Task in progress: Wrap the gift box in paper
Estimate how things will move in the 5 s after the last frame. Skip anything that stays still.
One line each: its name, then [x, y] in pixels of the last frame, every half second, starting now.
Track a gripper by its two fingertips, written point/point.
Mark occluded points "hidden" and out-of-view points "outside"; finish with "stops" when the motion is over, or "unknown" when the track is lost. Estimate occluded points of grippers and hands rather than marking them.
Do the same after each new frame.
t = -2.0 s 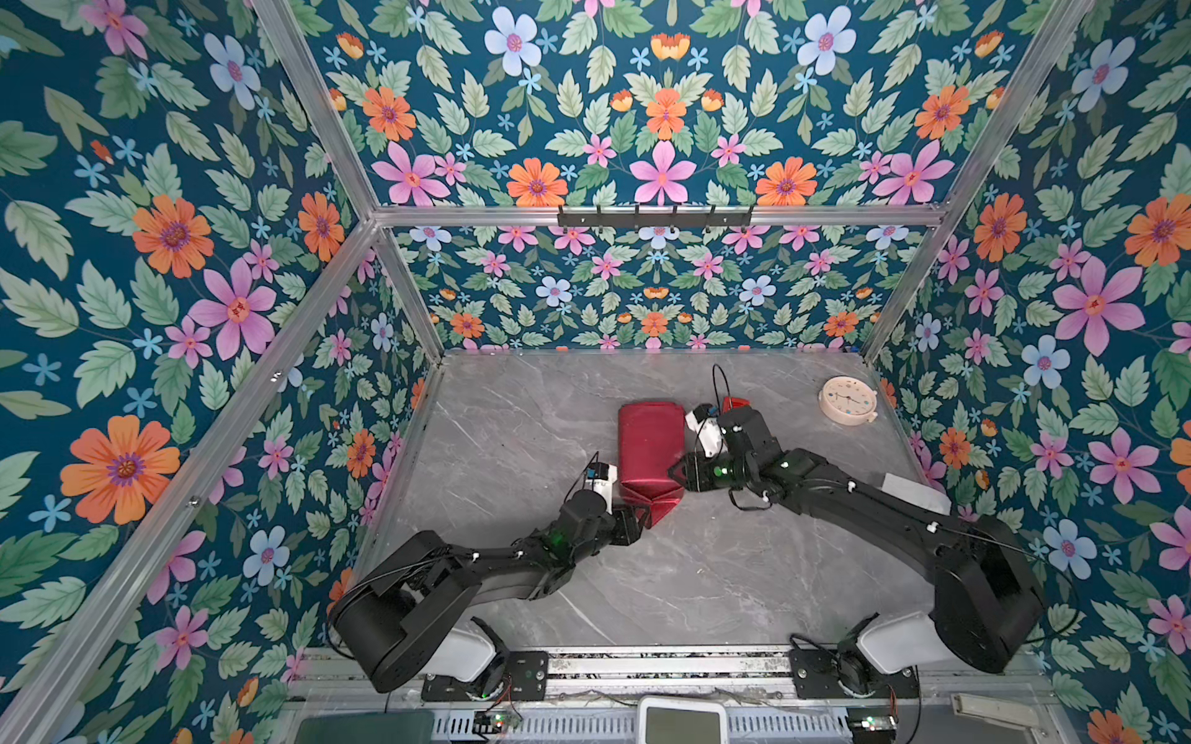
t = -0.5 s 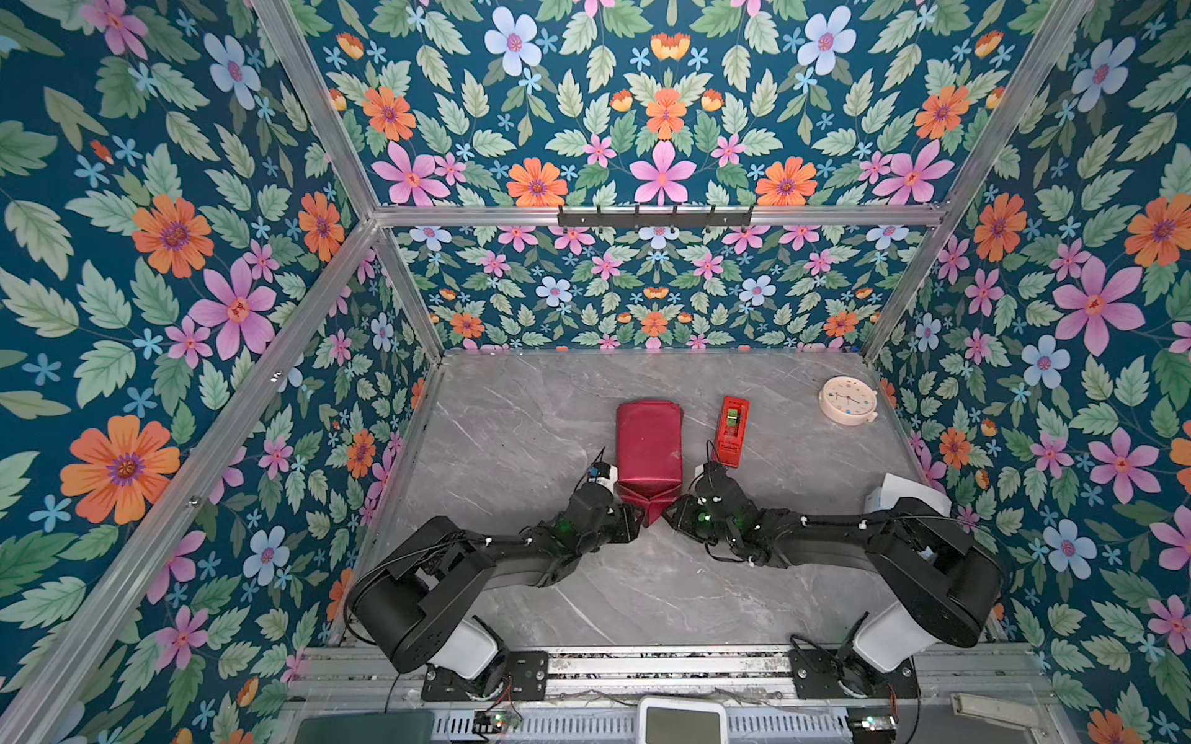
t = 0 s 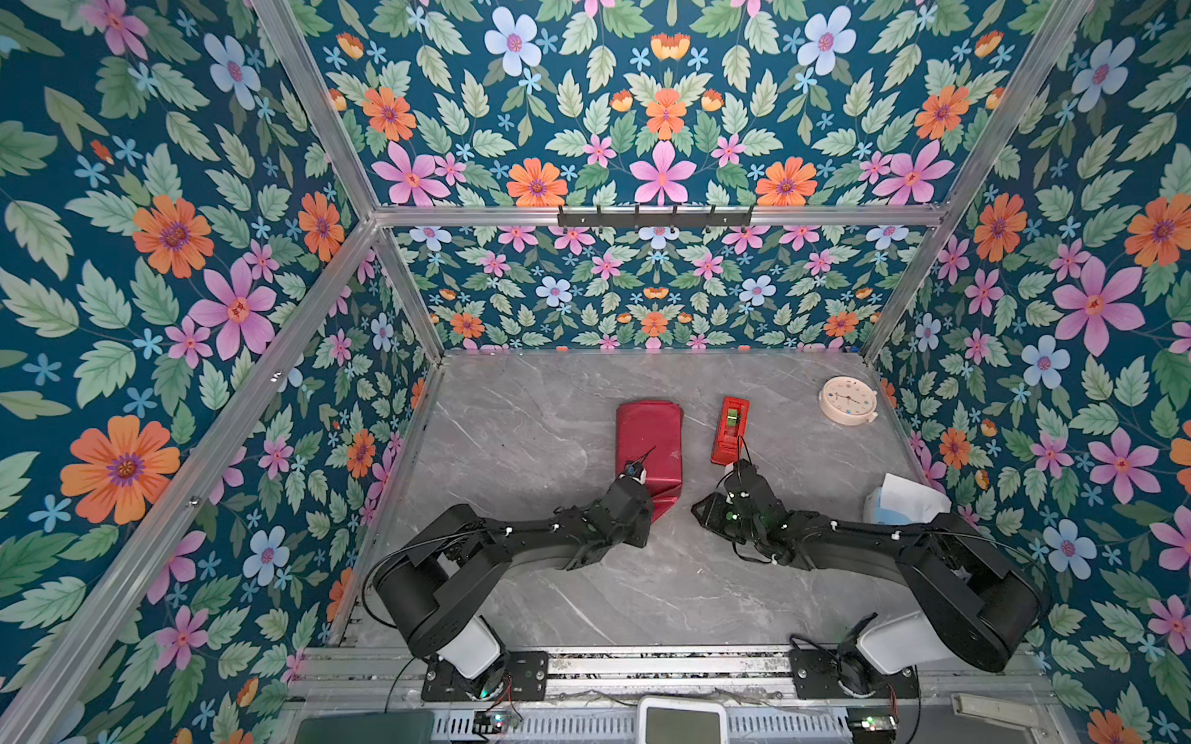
robot's left gripper: [630, 512]/[649, 518] [637, 513]/[649, 518] [645, 514]/[651, 516] [653, 514]/[653, 514] [655, 512]/[655, 512] [640, 505]/[657, 513] [638, 508]/[652, 527] [644, 504]/[655, 524] [649, 501]/[657, 519] stops
robot's right gripper: [693, 509]/[703, 514] [696, 512]/[707, 518] [693, 515]/[704, 521] [676, 519]/[687, 524] [662, 518]/[668, 521] [666, 516]/[670, 518] [666, 514]/[671, 516] [668, 514]/[671, 516] [669, 514]/[672, 515] [670, 514]/[673, 515] [678, 507]/[683, 509]

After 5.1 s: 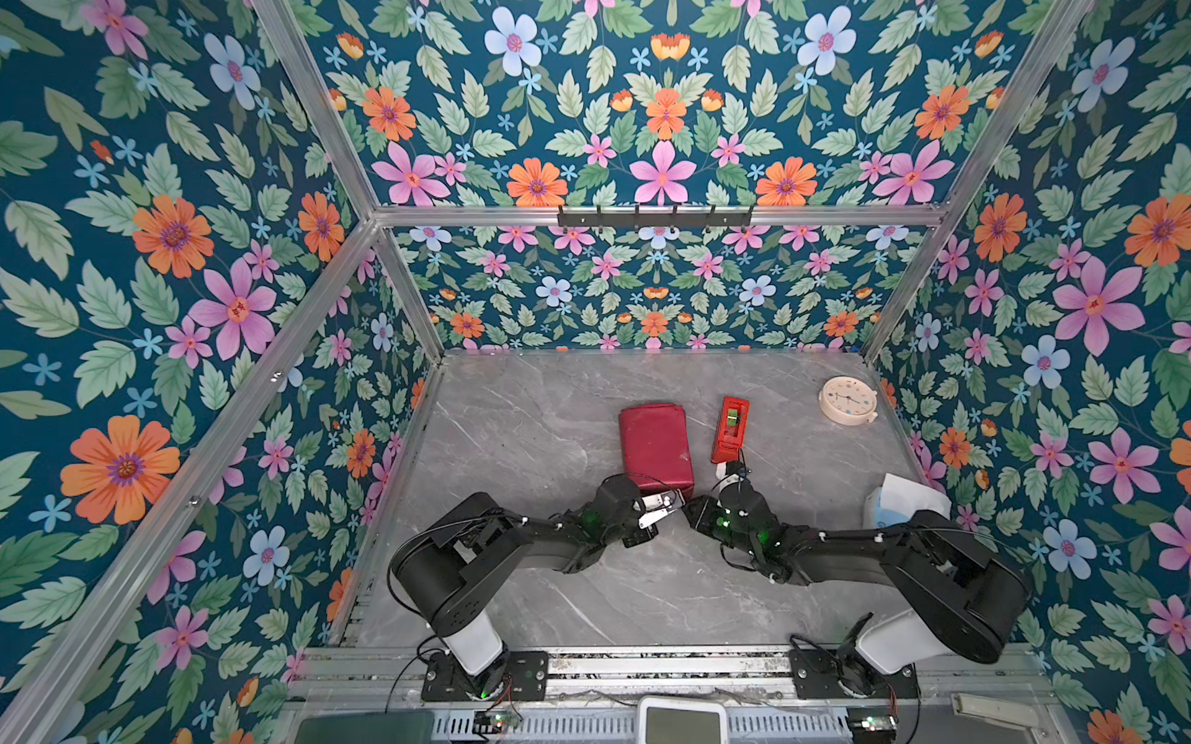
robot's left gripper: [657, 505]/[657, 506] [661, 507]/[661, 508] [667, 508]/[667, 509] [666, 508]/[667, 508] [665, 506]/[665, 506] [665, 507]/[665, 508] [665, 511]/[665, 511] [664, 502]/[670, 514] [651, 493]/[665, 523] [645, 473]/[662, 517] [646, 467]/[659, 510]
robot's right gripper: [682, 504]/[688, 507] [691, 469]/[709, 476] [684, 481]/[700, 485] [681, 483]/[696, 484] [680, 488]/[701, 485] [684, 534]/[712, 522] [672, 519]/[695, 505] [679, 515]/[697, 504] stops

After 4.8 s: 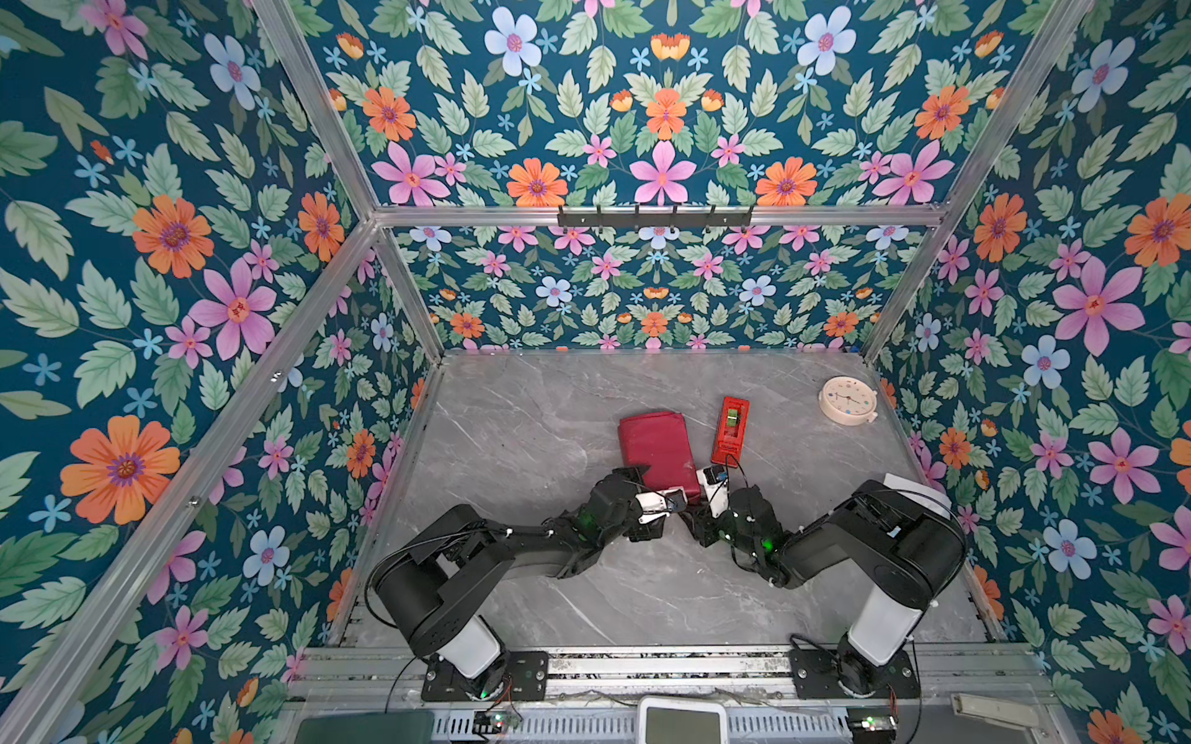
robot's right gripper: [679, 510]/[695, 502] [680, 510]/[695, 502] [676, 508]/[697, 498] [674, 498]/[701, 488] [668, 491]/[695, 482] [686, 482]/[713, 478] [720, 462]/[747, 468] [738, 428]/[751, 440] [731, 424]/[739, 435] [727, 431]/[732, 439] [726, 431]/[728, 436]

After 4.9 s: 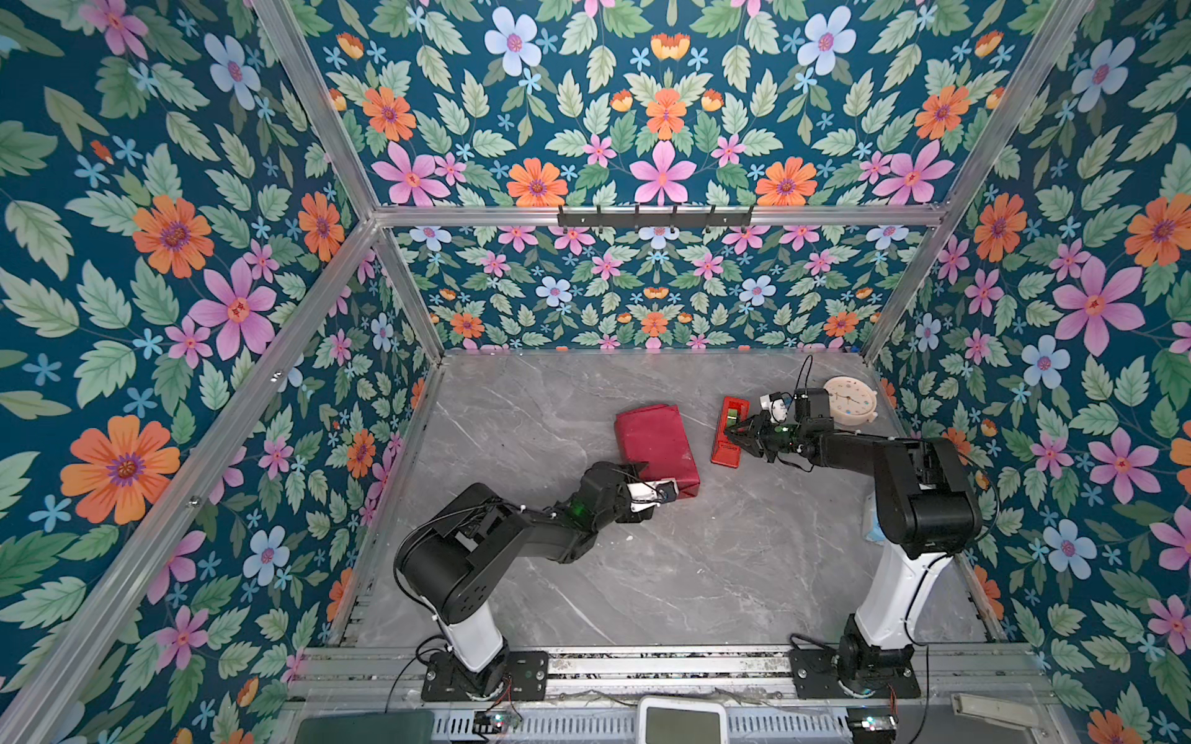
robot's right gripper: [726, 431]/[729, 437] [726, 433]/[726, 433] [727, 424]/[727, 424] [722, 439]/[722, 440] [721, 453]/[721, 453] [722, 457]/[722, 457] [728, 458]/[728, 458] [746, 465]/[746, 466] [751, 456]/[757, 459] [734, 427]/[744, 437] [730, 431]/[737, 440]

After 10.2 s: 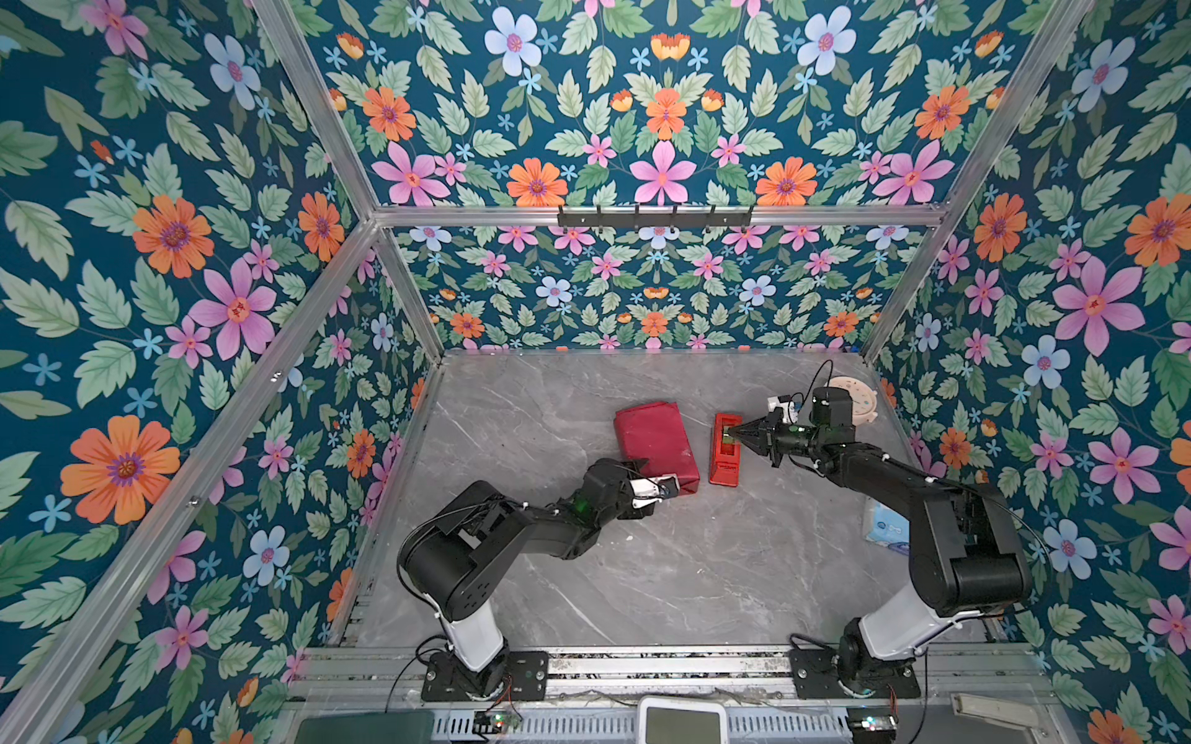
robot's right gripper: [729, 429]/[729, 429] [729, 440]/[729, 441] [721, 470]/[721, 470] [720, 484]/[720, 484] [722, 489]/[722, 490] [731, 488]/[731, 488] [722, 494]/[723, 494] [690, 500]/[690, 501] [673, 493]/[673, 493] stops

